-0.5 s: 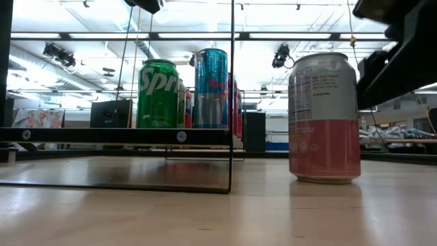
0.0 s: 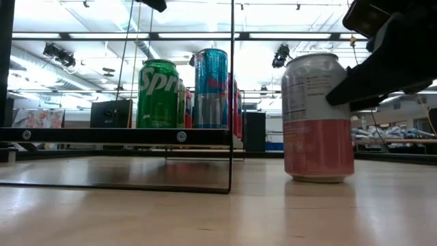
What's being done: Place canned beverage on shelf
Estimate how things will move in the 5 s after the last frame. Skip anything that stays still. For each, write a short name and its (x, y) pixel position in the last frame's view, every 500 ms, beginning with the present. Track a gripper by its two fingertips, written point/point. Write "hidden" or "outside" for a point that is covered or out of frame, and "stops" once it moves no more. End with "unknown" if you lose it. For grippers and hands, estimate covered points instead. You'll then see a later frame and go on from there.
silver and pink can: (318, 118) (300, 103) (281, 89) (234, 64) (195, 55) (187, 69) (188, 74) stops
robot's left gripper: (164, 13)/outside (176, 12)/outside outside outside outside outside outside outside (135, 7)/outside (120, 39)/(115, 23) (111, 52)/(105, 38)
robot's right gripper: (328, 87)/(317, 105) (302, 89)/(294, 105) (289, 62)/(285, 81) (233, 22)/(239, 50) (190, 25)/(204, 52) (183, 46)/(206, 69) (181, 52)/(206, 78) (217, 19)/(232, 49) (275, 10)/(275, 41) (306, 26)/(305, 50) (322, 35)/(320, 57)

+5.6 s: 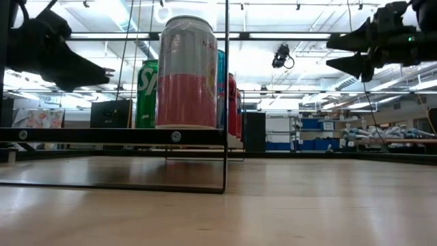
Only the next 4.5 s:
robot's left gripper: (110, 81)/(105, 73) (111, 75)/(109, 64) stops
robot's right gripper: (328, 37)/(328, 56) (330, 49)/(341, 63) stops

